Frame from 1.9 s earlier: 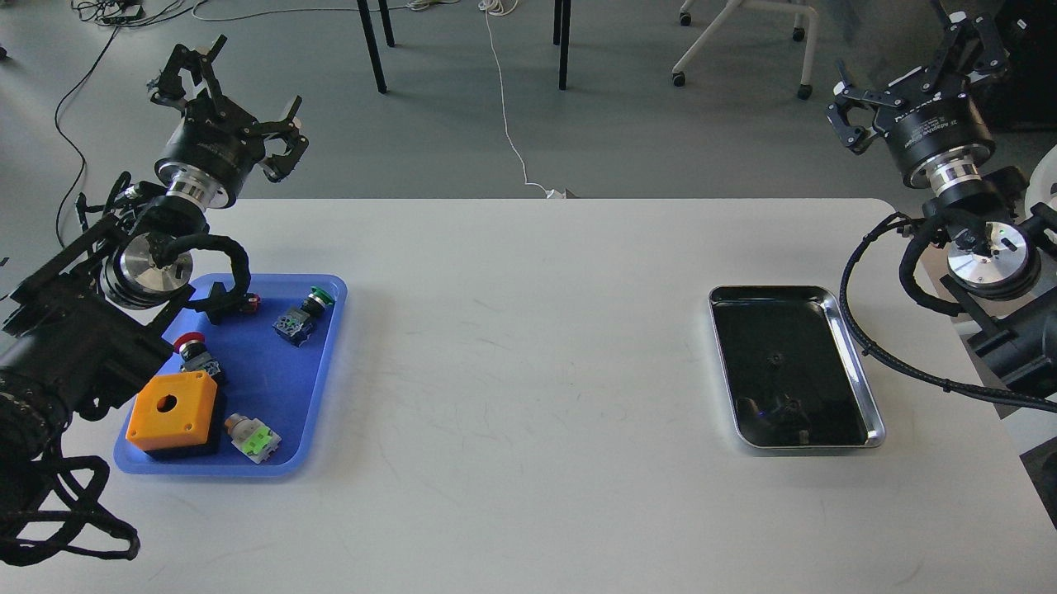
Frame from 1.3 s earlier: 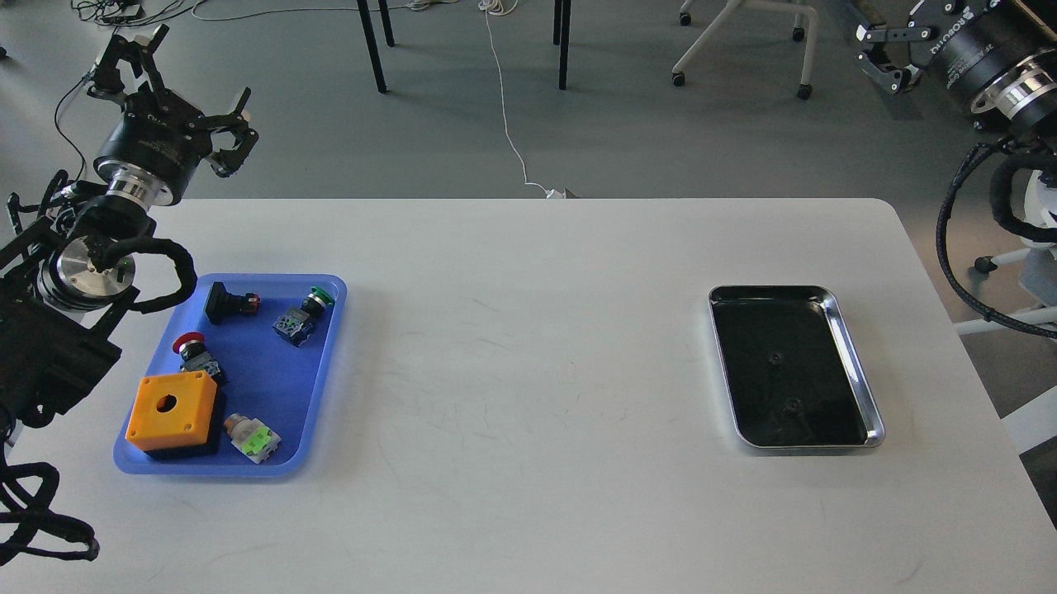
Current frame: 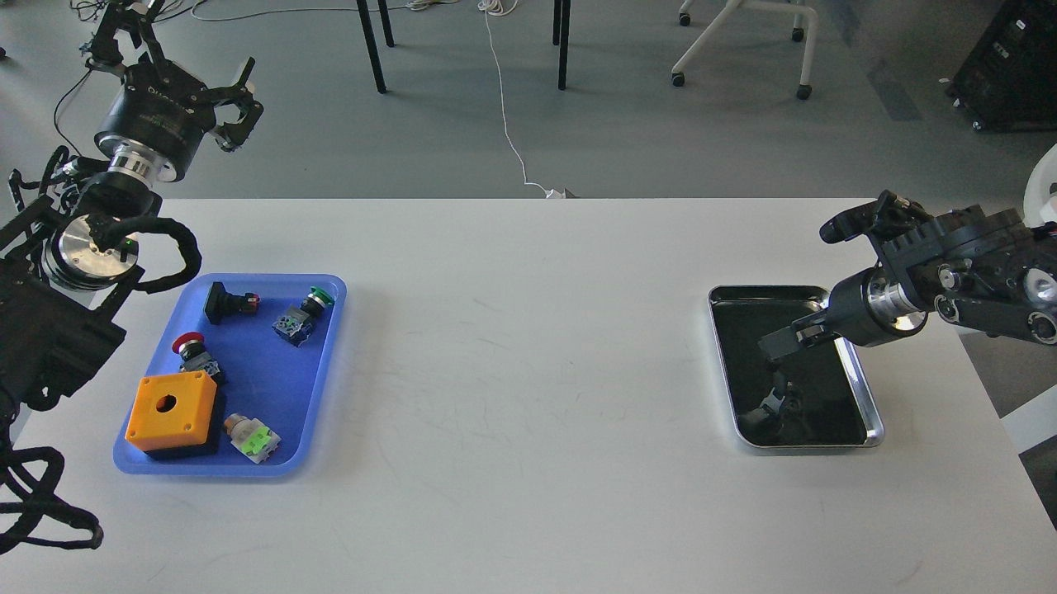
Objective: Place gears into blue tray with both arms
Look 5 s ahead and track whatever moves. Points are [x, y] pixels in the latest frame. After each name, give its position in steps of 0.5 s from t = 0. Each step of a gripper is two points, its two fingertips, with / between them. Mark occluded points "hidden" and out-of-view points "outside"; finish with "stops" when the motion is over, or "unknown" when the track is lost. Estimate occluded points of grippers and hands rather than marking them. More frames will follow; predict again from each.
robot's right gripper: [767, 346]/[809, 330] [758, 359]/[792, 345] stops

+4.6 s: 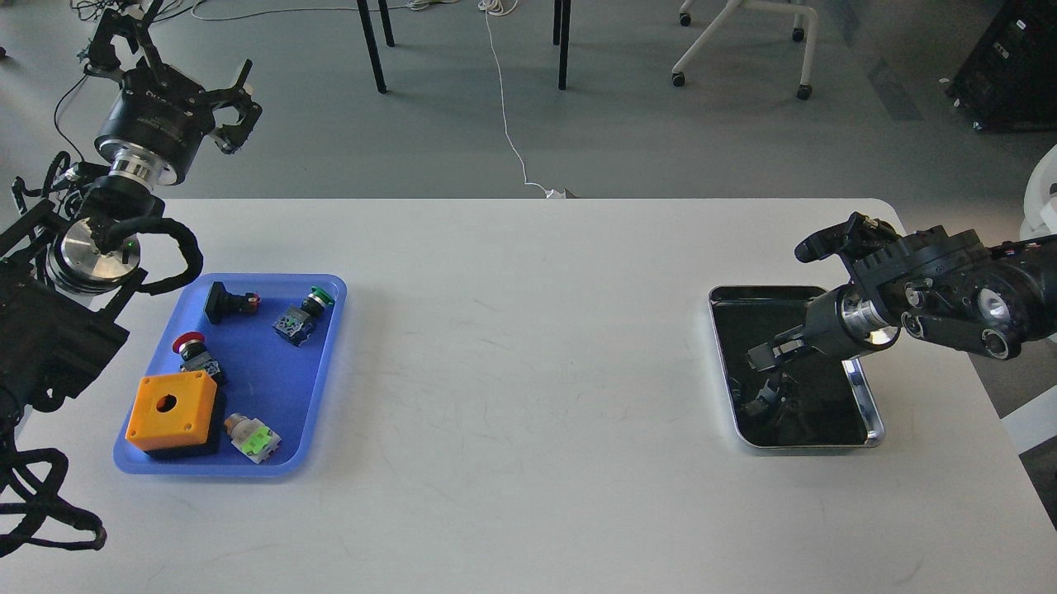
robot's left gripper: [157, 9]/[240, 63] [157, 9]/[240, 63] [157, 9]/[240, 63] [157, 9]/[240, 63] [157, 9]/[240, 63] outside/[215, 30] outside/[224, 23] outside/[219, 20] outside/[210, 18] outside/[200, 15] outside/[195, 14]
robot's right gripper: [753, 362]/[787, 348] [753, 362]/[787, 348] [753, 362]/[787, 348] [753, 362]/[787, 348] [748, 364]/[800, 343] [765, 354]/[820, 339] [762, 350]/[815, 335] [741, 363]/[781, 347] [738, 361]/[772, 346] [759, 367]/[787, 353] [768, 364]/[789, 353]

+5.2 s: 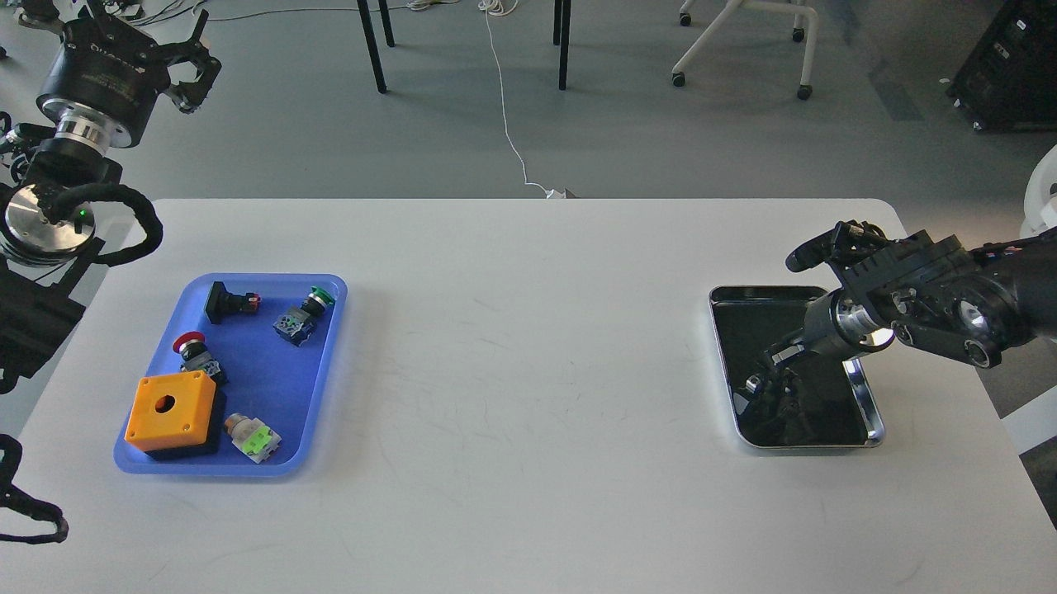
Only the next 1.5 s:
small black gear: [773, 360] [758, 336] [648, 310] [543, 318]
robot's left gripper: outside/[195, 13] outside/[189, 12] outside/[181, 5] outside
robot's right gripper: [769, 360]/[783, 353] [767, 347]/[775, 342] [636, 281]/[645, 274] [490, 363]/[498, 357]

